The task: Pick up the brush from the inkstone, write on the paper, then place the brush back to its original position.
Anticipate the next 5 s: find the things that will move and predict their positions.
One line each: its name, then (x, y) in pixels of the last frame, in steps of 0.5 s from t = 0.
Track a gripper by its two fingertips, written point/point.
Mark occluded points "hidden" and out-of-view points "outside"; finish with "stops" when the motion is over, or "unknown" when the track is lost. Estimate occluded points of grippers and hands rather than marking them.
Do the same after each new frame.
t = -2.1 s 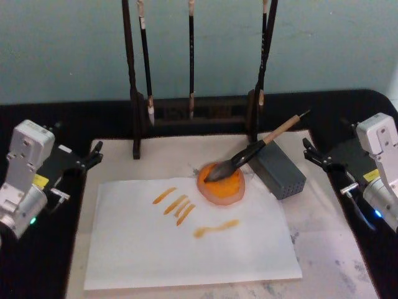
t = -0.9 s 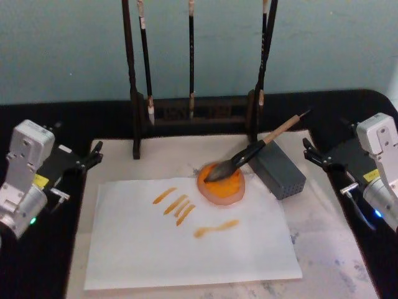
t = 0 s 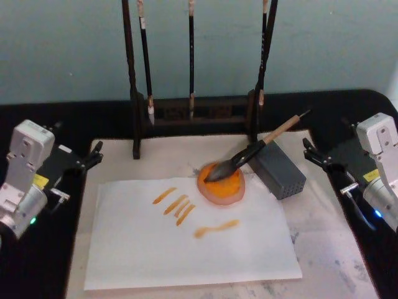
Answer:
robot's right gripper: (305, 139)/(340, 118) (305, 139)/(340, 118) (305, 139)/(340, 118) (302, 138)/(337, 121) (301, 132)/(332, 130) (298, 128)/(322, 137) (289, 119)/(309, 133) (285, 117)/(303, 133) (279, 116)/(297, 131) (276, 112)/(293, 128) (275, 111)/(292, 127)

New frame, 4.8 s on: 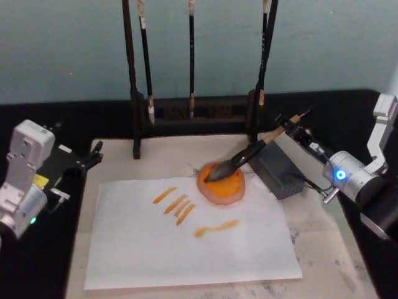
large calligraphy brush: (255, 148) (255, 148) (255, 148) (255, 147) (257, 145) (257, 140) (253, 129) (242, 126) (221, 133) (197, 146) (186, 154)
robot's right gripper: (275, 112)/(292, 128) (275, 111)/(292, 127) (277, 113)/(289, 125) (282, 117)/(286, 122) (283, 118)/(286, 121) (285, 107)/(288, 109) (276, 88)/(280, 90) (256, 85)/(261, 85) (227, 92)/(233, 91) (197, 107)/(203, 104) (182, 117)/(188, 113)

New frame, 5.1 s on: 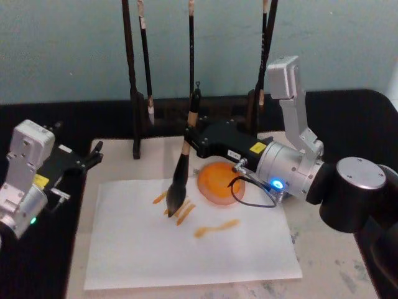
large calligraphy brush: (184, 155) (178, 162) (180, 161) (185, 156) (191, 151) (194, 146) (197, 141) (201, 130) (223, 118) (242, 117) (256, 123)
robot's right gripper: (179, 118)/(185, 114) (171, 126)/(176, 122) (173, 125)/(179, 121) (178, 121)/(184, 117) (184, 116)/(189, 112) (188, 112)/(194, 108) (190, 109)/(196, 105) (194, 96)/(200, 92) (224, 78)/(230, 74) (261, 75)/(266, 75) (279, 86)/(282, 89)

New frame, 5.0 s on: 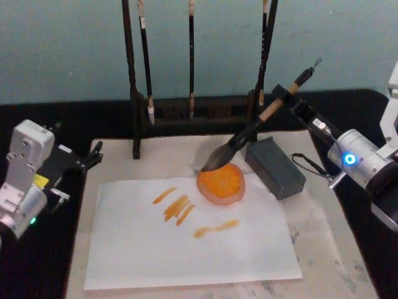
large calligraphy brush: (256, 123) (263, 132) (262, 136) (258, 139) (256, 141) (255, 143) stops
robot's right gripper: (279, 86)/(282, 89) (289, 98)/(292, 102) (287, 104)/(290, 108) (284, 106)/(287, 110) (281, 110)/(284, 113) (281, 112)/(284, 116) (281, 111)/(285, 116) (276, 106)/(287, 119) (275, 104)/(290, 123) (292, 116)/(306, 136) (302, 115)/(328, 126)

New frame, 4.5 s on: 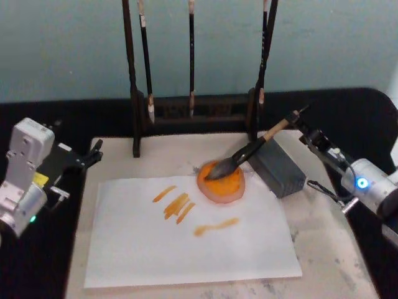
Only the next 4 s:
robot's right gripper: (292, 116)/(306, 136) (302, 115)/(328, 126) (286, 118)/(322, 117) (279, 130)/(315, 125) stops

